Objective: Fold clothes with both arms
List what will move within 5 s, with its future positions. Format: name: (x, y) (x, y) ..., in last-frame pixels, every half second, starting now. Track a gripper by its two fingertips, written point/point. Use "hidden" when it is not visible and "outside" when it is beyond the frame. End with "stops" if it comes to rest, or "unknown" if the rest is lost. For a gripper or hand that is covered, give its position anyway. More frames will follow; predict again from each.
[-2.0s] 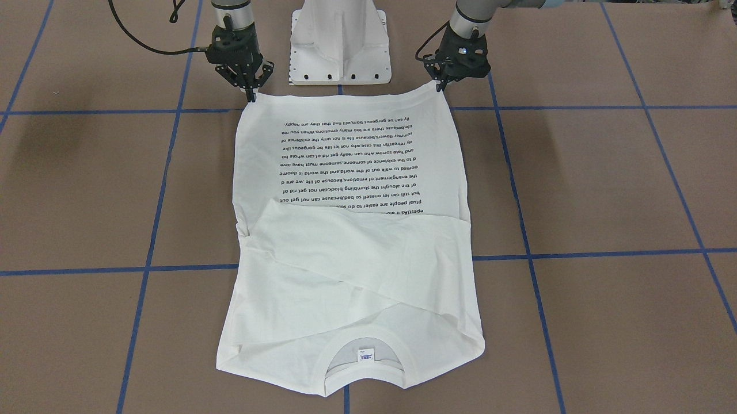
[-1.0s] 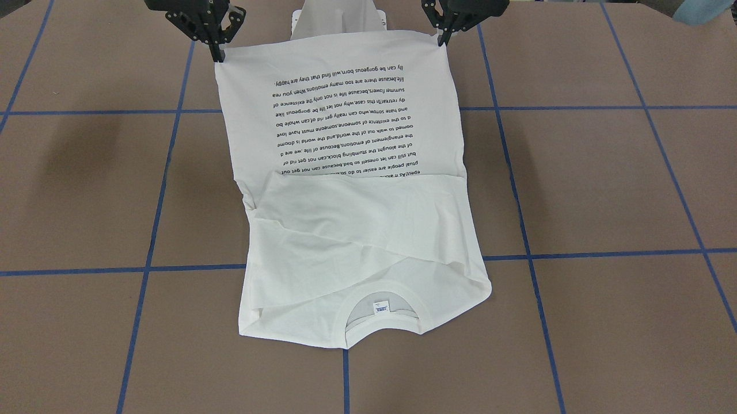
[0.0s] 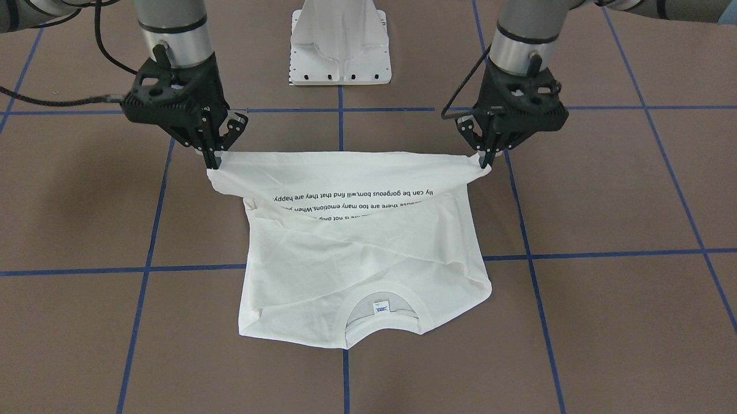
white T-shirt: (359, 243) (361, 254) stops
robot's left gripper: (485, 168)/(484, 168) (496, 246)/(495, 246) (499, 275)/(493, 274) (513, 257)/(477, 255) (493, 240)/(452, 238) (492, 258)/(452, 262) (508, 298)/(466, 307) (517, 322)/(473, 332) (522, 316)/(475, 320) (522, 311)/(476, 313) (521, 310)/(474, 312)
robot's right gripper: (217, 168)/(215, 168) (241, 249)/(239, 249) (239, 281)/(237, 280) (260, 278)/(223, 276) (264, 276)/(216, 272) (265, 274)/(216, 271) (266, 273)/(217, 270) (284, 262)/(236, 259) (318, 242)/(275, 239) (321, 262)/(279, 257) (306, 276)/(263, 272)

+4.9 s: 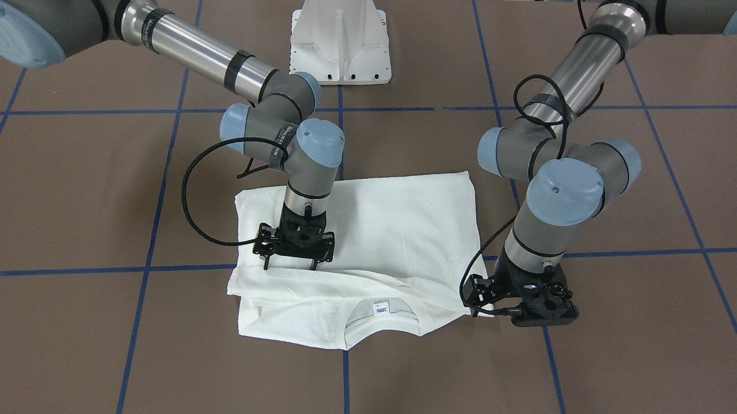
white T-shirt: (360, 259) (359, 260) (358, 261) (358, 261) (358, 261) (358, 261) (358, 261) (359, 260) (361, 259) (362, 258) (412, 259)
robot's left gripper: (521, 310)/(474, 312) (517, 307)/(471, 308) (520, 297)/(474, 297) (509, 272)/(464, 269) (500, 225)/(460, 220) (477, 201)/(442, 198) (463, 197)/(440, 194) (466, 191)/(444, 189) (467, 189)/(449, 187) (460, 184)/(458, 184) (522, 209)/(520, 209)
robot's right gripper: (311, 272)/(269, 267) (288, 303)/(243, 298) (291, 339)/(242, 334) (303, 335)/(253, 332) (301, 309)/(251, 307) (297, 306)/(247, 304) stops

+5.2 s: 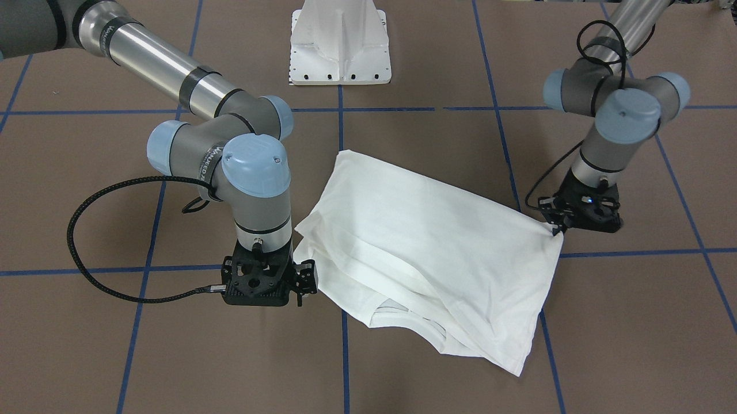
white T-shirt: (432, 260) (472, 290) (479, 293) (484, 294) (485, 294) (485, 294) (485, 294) (485, 294) (485, 294) (469, 291) (450, 288)
robot's left gripper: (555, 233)/(553, 233) (613, 331)/(610, 330) (629, 337)/(601, 333) (641, 310)/(589, 303) (637, 304)/(585, 298) (634, 303)/(583, 297) (634, 302)/(583, 296) (634, 302)/(583, 296) (634, 301)/(583, 295) (633, 301)/(582, 295) (628, 298)/(578, 291)
robot's right gripper: (298, 303)/(249, 301) (304, 298)/(255, 297) (333, 278)/(286, 274) (369, 243)/(330, 231) (377, 232)/(345, 220) (373, 228)/(350, 219) (373, 226)/(352, 218) (371, 225)/(356, 220) (369, 223)/(360, 220) (366, 225)/(365, 225) (328, 224)/(328, 224)

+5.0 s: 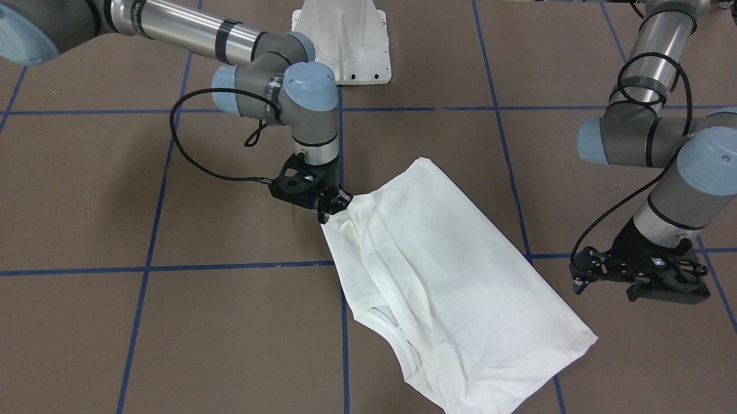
white T-shirt: (449, 287) (386, 249) (363, 234) (360, 230) (358, 227) stops
robot's left gripper: (627, 298)/(578, 291) (626, 293)/(577, 286) (626, 292)/(576, 285) (623, 291)/(574, 283) (621, 287)/(572, 278) (619, 285)/(570, 276) (619, 285)/(570, 276) (619, 285)/(570, 276) (619, 285)/(570, 276) (619, 285)/(570, 276) (608, 277)/(561, 267)
robot's right gripper: (325, 221)/(325, 221) (274, 146)/(274, 146) (279, 116)/(279, 116) (292, 118)/(271, 114) (318, 165)/(276, 159) (350, 192)/(313, 186) (337, 194)/(323, 191) (325, 191)/(319, 190) (295, 186)/(295, 186) (279, 187)/(268, 186) (309, 181)/(268, 181)

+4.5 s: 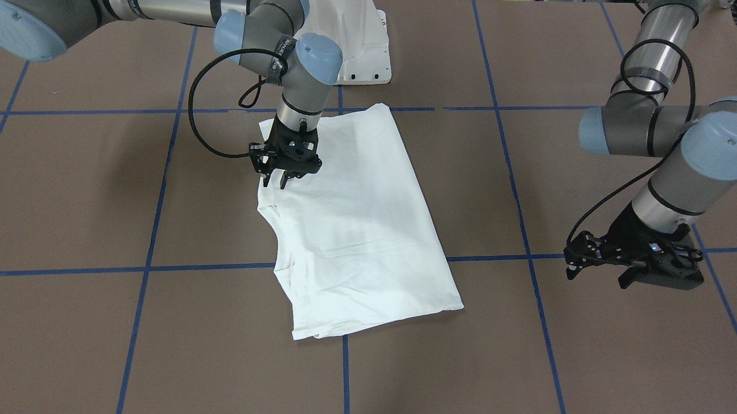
robot's left gripper: (619, 285)/(570, 276) (609, 278)/(562, 268) (540, 206)/(500, 197) (457, 147)/(423, 145) (414, 116)/(382, 118) (399, 112)/(373, 113) (397, 113)/(373, 115) (395, 115)/(372, 116) (389, 117)/(374, 118) (379, 117)/(379, 117) (380, 117)/(380, 117)
robot's right gripper: (278, 187)/(268, 186) (308, 182)/(268, 182) (295, 169)/(254, 173) (290, 169)/(248, 173) (290, 169)/(248, 173) (290, 169)/(248, 173) (290, 169)/(248, 173) (289, 169)/(248, 173) (288, 170)/(247, 173) (285, 170)/(244, 173) (275, 151)/(240, 143)

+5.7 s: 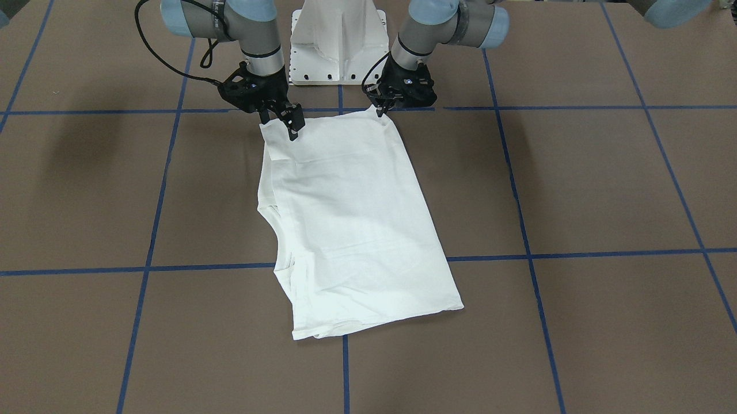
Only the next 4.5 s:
white T-shirt: (354, 225) (354, 225) (354, 225) (353, 225) (348, 196) (343, 167) (341, 155) (345, 180) (349, 204) (347, 222)
robot's left gripper: (379, 116)/(379, 116) (379, 116)/(378, 116) (378, 115)/(378, 115) (378, 115)/(377, 115) (378, 101)/(377, 101) (387, 53)/(386, 53) (404, 75)/(404, 75) (421, 146)/(420, 146) (423, 211)/(422, 211) (422, 235)/(421, 235)
robot's right gripper: (293, 139)/(267, 124) (293, 144)/(268, 129) (293, 145)/(274, 133) (287, 141)/(284, 140) (286, 131)/(283, 130) (283, 68)/(279, 66) (285, 76)/(282, 75) (302, 154)/(299, 152) (312, 208)/(308, 206) (308, 227)/(305, 225)

